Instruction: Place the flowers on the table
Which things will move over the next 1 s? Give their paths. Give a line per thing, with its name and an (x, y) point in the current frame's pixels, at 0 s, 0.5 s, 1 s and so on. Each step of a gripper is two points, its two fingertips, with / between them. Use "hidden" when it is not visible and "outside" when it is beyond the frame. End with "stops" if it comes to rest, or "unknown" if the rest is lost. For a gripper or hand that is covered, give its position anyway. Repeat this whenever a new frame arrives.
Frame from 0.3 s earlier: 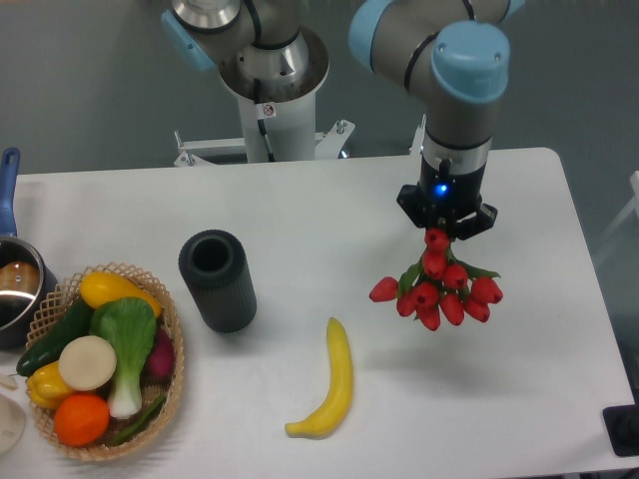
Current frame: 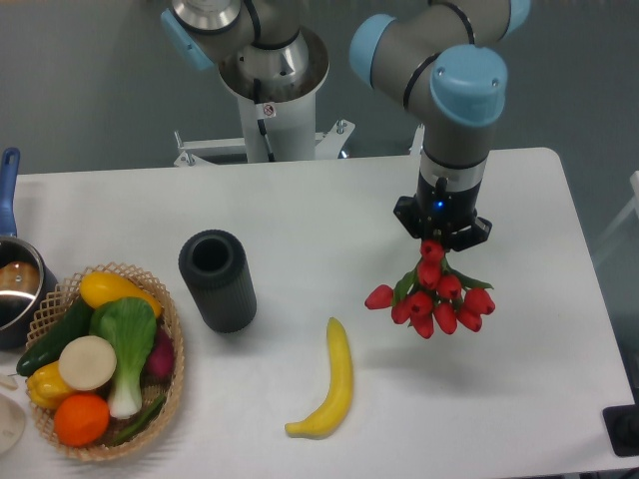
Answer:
red tulip bouquet: (433, 289) (409, 313) (407, 322)
robot gripper: (430, 245)/(445, 249) (412, 272)/(427, 275) (390, 288)/(431, 298)

